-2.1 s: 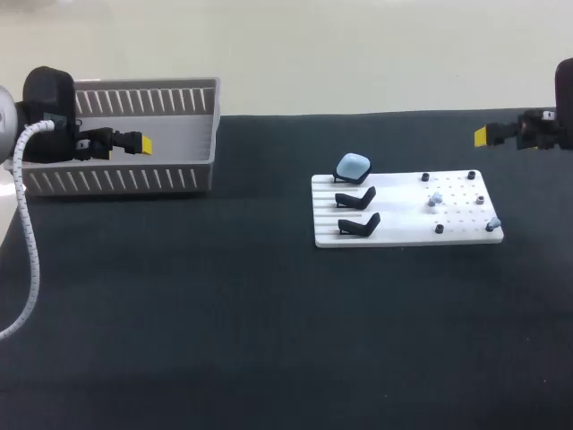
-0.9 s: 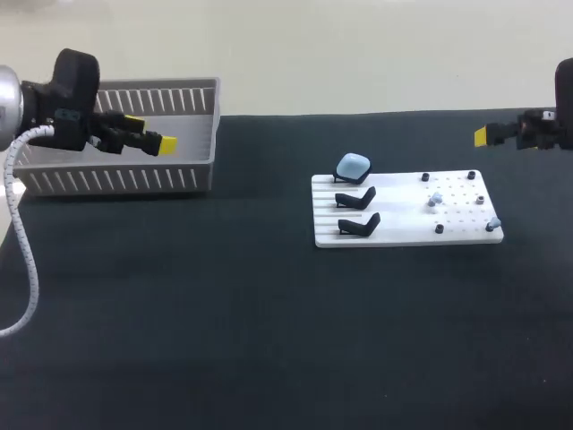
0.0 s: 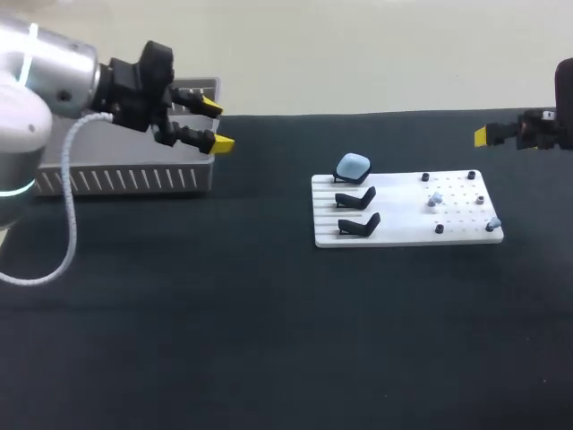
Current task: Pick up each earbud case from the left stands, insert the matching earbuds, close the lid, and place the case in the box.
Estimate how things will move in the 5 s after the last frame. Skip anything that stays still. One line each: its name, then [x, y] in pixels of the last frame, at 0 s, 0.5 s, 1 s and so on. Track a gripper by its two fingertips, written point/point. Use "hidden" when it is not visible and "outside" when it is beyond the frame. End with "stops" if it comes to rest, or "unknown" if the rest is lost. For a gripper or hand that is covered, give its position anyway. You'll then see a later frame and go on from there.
robot's left gripper: [219, 115]/[230, 147] [228, 113]/[234, 143] [253, 122]/[254, 155] [288, 133]/[286, 163] [305, 145]/[303, 176] [315, 151]/[314, 180] [321, 159]/[321, 181] [328, 163]/[327, 181] [334, 161]/[334, 178] [338, 162]/[338, 178] [344, 166]/[343, 181]

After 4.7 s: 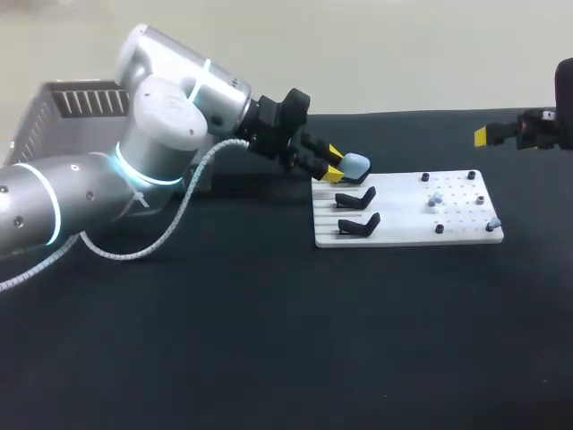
light blue earbud case: [353, 167] [353, 167] [353, 167] [353, 166] [354, 165] [354, 164] [353, 159] [348, 136] [342, 123] [341, 126] [342, 133]
robot's left gripper: [341, 163]/[340, 179] [344, 166]/[344, 181] [349, 164]/[348, 180] [349, 164]/[348, 178] [349, 165]/[349, 175] [350, 165]/[349, 175] [349, 161]/[348, 172] [346, 129]/[344, 141] [337, 120]/[335, 133] [332, 120]/[331, 133] [337, 132]/[336, 144]

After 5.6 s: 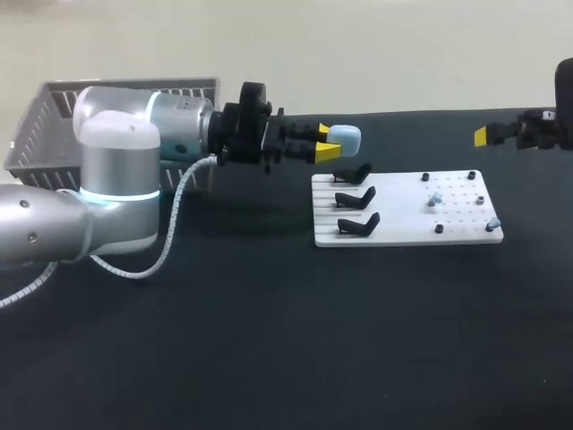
robot's right gripper: [478, 141]/[517, 144] [478, 141]/[517, 144] [478, 141]/[517, 144] [478, 141]/[517, 144] [470, 151]/[509, 150] [449, 164]/[488, 158] [409, 165]/[451, 157] [378, 168]/[422, 157] [359, 163]/[404, 154] [350, 157]/[394, 151] [349, 155]/[393, 150]

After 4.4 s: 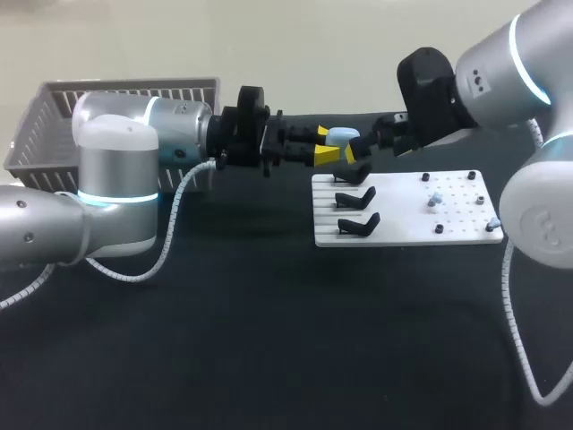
robot's right gripper: [351, 158]/[395, 151] [349, 155]/[394, 150] [346, 153]/[390, 148] [344, 146]/[388, 142] [361, 120]/[406, 116] [414, 127]/[461, 119] [449, 147]/[500, 133] [468, 187]/[524, 166] [472, 211]/[525, 194] [466, 231]/[516, 213] [477, 231]/[513, 217]

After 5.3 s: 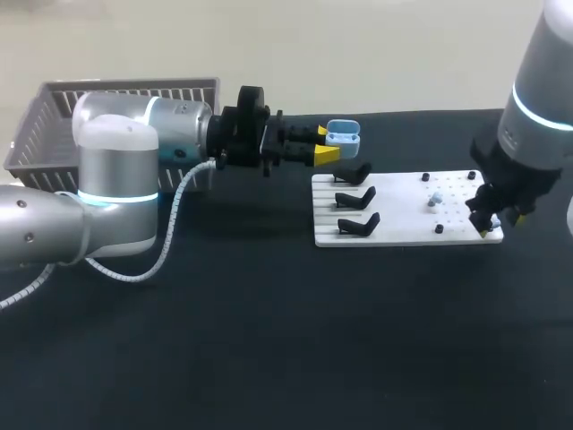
light blue earbud: [493, 223] [493, 223] [493, 223] [493, 223] [493, 223] hidden hidden hidden [430, 161] [407, 153] [385, 145]
robot's right gripper: [482, 233]/[510, 222] [485, 231]/[508, 222] [487, 229]/[506, 222] [488, 229]/[504, 223] [490, 222]/[499, 219] [477, 201]/[487, 197] [452, 188]/[462, 183] [451, 187]/[461, 182] [425, 164]/[438, 163] [385, 150]/[397, 150] [381, 147]/[393, 146]

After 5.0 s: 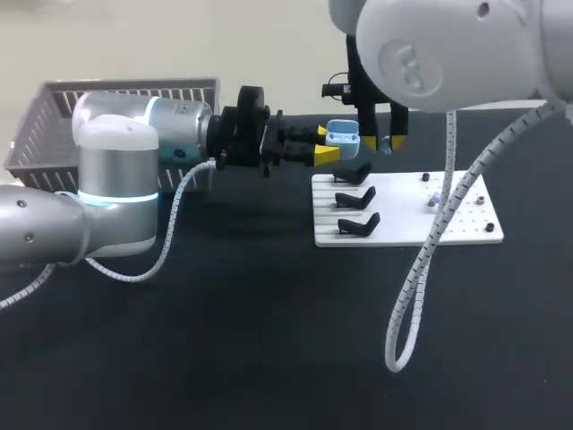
light blue earbud: [385, 145] [378, 133] [357, 125] [353, 123] [350, 124] [349, 128] [348, 130] [349, 132] [350, 135] stops
robot's right gripper: [381, 147]/[393, 146] [373, 131]/[384, 135] [353, 124]/[364, 128] [349, 120]/[359, 123] [350, 119]/[360, 124] [346, 122]/[355, 126] [344, 125]/[353, 130] [343, 127]/[352, 131] [345, 129]/[354, 133] [336, 125]/[362, 139] [357, 132]/[411, 155]

